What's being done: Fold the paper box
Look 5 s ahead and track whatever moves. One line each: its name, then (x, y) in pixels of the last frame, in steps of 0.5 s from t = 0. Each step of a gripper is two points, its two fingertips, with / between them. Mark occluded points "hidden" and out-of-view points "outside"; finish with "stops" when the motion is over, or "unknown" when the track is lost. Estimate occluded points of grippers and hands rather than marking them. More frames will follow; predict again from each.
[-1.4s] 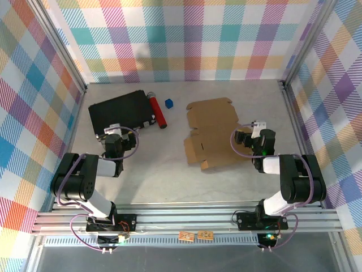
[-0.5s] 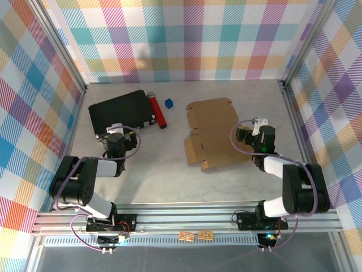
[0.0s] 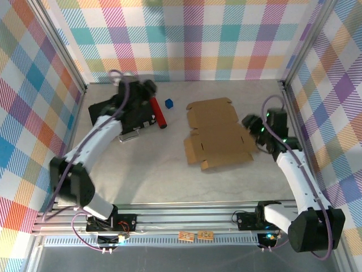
brown cardboard box: (217, 135) (216, 136) (214, 136) (213, 137) (211, 137) (209, 135) (210, 127) (211, 117) (213, 114) (209, 111) (205, 109)
robot's left gripper: (144, 93)/(153, 86) (202, 150)/(209, 148) (198, 155)/(205, 153) (193, 148)/(203, 144) (181, 148)/(189, 144) (180, 150)/(189, 146) (177, 138)/(189, 129) (185, 135)/(189, 115) (195, 119)/(195, 119) (184, 104)/(184, 104) (179, 108)/(179, 107)
robot's right gripper: (245, 121)/(253, 130) (233, 165)/(237, 178) (231, 158)/(233, 168) (232, 152)/(234, 163) (231, 155)/(233, 166) (231, 155)/(232, 164) (237, 133)/(237, 134) (235, 123)/(235, 123) (235, 119)/(235, 120) (234, 97)/(246, 95) (209, 115)/(215, 100)

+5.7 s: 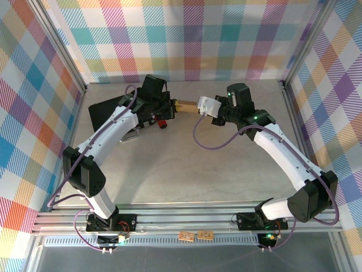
brown cardboard box: (202, 108) (197, 103) (198, 108) (203, 127) (201, 130) (201, 129) (200, 129) (200, 128) (198, 129) (199, 131) (199, 135)
robot's left gripper: (177, 107)/(177, 107) (142, 93)/(141, 73) (112, 91)/(113, 72) (133, 105)/(137, 89) (171, 86)/(173, 78) (179, 84)/(182, 76) (185, 90)/(189, 82) (189, 96)/(193, 88) (191, 94)/(193, 90) (175, 100)/(183, 89) (164, 131)/(174, 129)
robot's right gripper: (205, 109)/(205, 107) (209, 100)/(209, 99) (229, 90)/(229, 90) (219, 108)/(220, 108) (211, 103)/(211, 102) (208, 104)/(208, 103) (208, 104)/(208, 104) (208, 104)/(208, 104) (206, 103)/(207, 103) (208, 105)/(209, 105) (213, 111)/(214, 110)

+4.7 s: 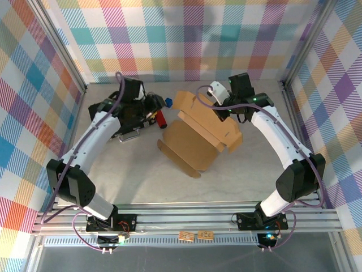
brown cardboard box: (200, 132) (198, 137) (199, 136) (201, 135) (201, 135) (201, 135) (201, 134) (200, 136) (202, 139) (206, 143) (206, 148)
robot's left gripper: (157, 112)/(164, 106) (172, 121)/(181, 121) (179, 119)/(188, 120) (186, 112)/(192, 113) (187, 116)/(193, 116) (186, 120)/(192, 120) (188, 120)/(193, 120) (195, 127)/(200, 127) (194, 123)/(202, 122) (167, 103)/(177, 105) (179, 111)/(188, 116)
robot's right gripper: (213, 108)/(213, 107) (215, 113)/(215, 112) (219, 112)/(219, 112) (222, 113)/(222, 113) (222, 113)/(222, 113) (222, 114)/(223, 114) (223, 111)/(223, 111) (220, 113)/(220, 113) (219, 115)/(220, 115) (221, 116)/(221, 116) (216, 119)/(216, 119)

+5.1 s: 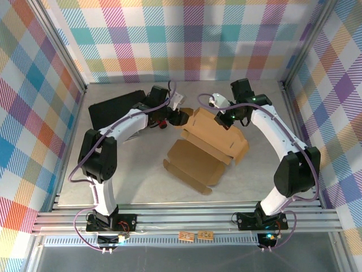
brown cardboard box: (206, 148) (203, 144) (200, 139) (200, 128) (201, 119) (200, 119) (200, 122) (200, 125) (201, 128) stops
robot's left gripper: (180, 114)/(188, 118) (182, 123)/(183, 123) (169, 124)/(169, 124) (169, 123)/(170, 123) (169, 123)/(169, 123) (168, 123)/(168, 123) (168, 124)/(168, 124) (165, 126)/(165, 126) (159, 117)/(168, 115) (156, 118)/(160, 112) (159, 122)/(164, 121)
robot's right gripper: (216, 120)/(216, 119) (210, 117)/(210, 116) (197, 113)/(203, 106) (198, 97)/(205, 107) (196, 87)/(200, 101) (185, 81)/(190, 94) (188, 93)/(190, 98) (192, 101)/(192, 102) (193, 103)/(193, 103) (194, 104)/(194, 104) (194, 105)/(194, 106)

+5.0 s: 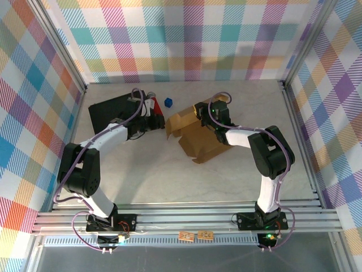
brown cardboard box: (201, 128) (203, 128) (205, 129) (208, 129) (207, 129) (207, 128) (205, 124) (200, 117) (194, 112) (196, 113) (201, 113)
robot's left gripper: (159, 122)/(164, 121) (166, 130)/(169, 130) (173, 132)/(176, 133) (179, 133)/(182, 134) (184, 133)/(188, 134) (185, 132)/(188, 133) (182, 128)/(185, 128) (181, 124)/(184, 125) (177, 119)/(177, 119) stops
robot's right gripper: (194, 105)/(194, 106) (195, 108)/(195, 108) (194, 107)/(194, 108) (196, 107)/(196, 107) (195, 107)/(195, 107) (195, 107)/(195, 107) (198, 106)/(198, 106) (195, 104)/(195, 105) (193, 103)/(193, 104) (195, 103)/(196, 109) (198, 98)/(199, 105)

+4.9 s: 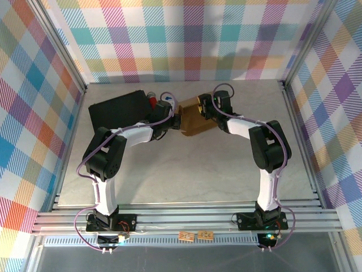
brown cardboard box: (201, 113) (202, 113) (203, 116) (205, 121) (208, 126) (206, 126) (206, 125) (209, 126) (211, 126) (211, 125) (210, 124)
robot's left gripper: (179, 118)/(179, 118) (181, 115)/(181, 115) (180, 117)/(183, 117) (167, 112)/(175, 112) (164, 126)/(171, 126) (162, 126)/(166, 125) (168, 124)/(172, 124) (177, 123)/(180, 124) (184, 124)/(188, 126) stops
robot's right gripper: (198, 98)/(199, 105) (199, 94)/(200, 99) (201, 96)/(201, 96) (212, 96)/(212, 96) (206, 104)/(206, 105) (202, 104)/(202, 105) (200, 102)/(200, 103) (201, 102)/(201, 102) stops

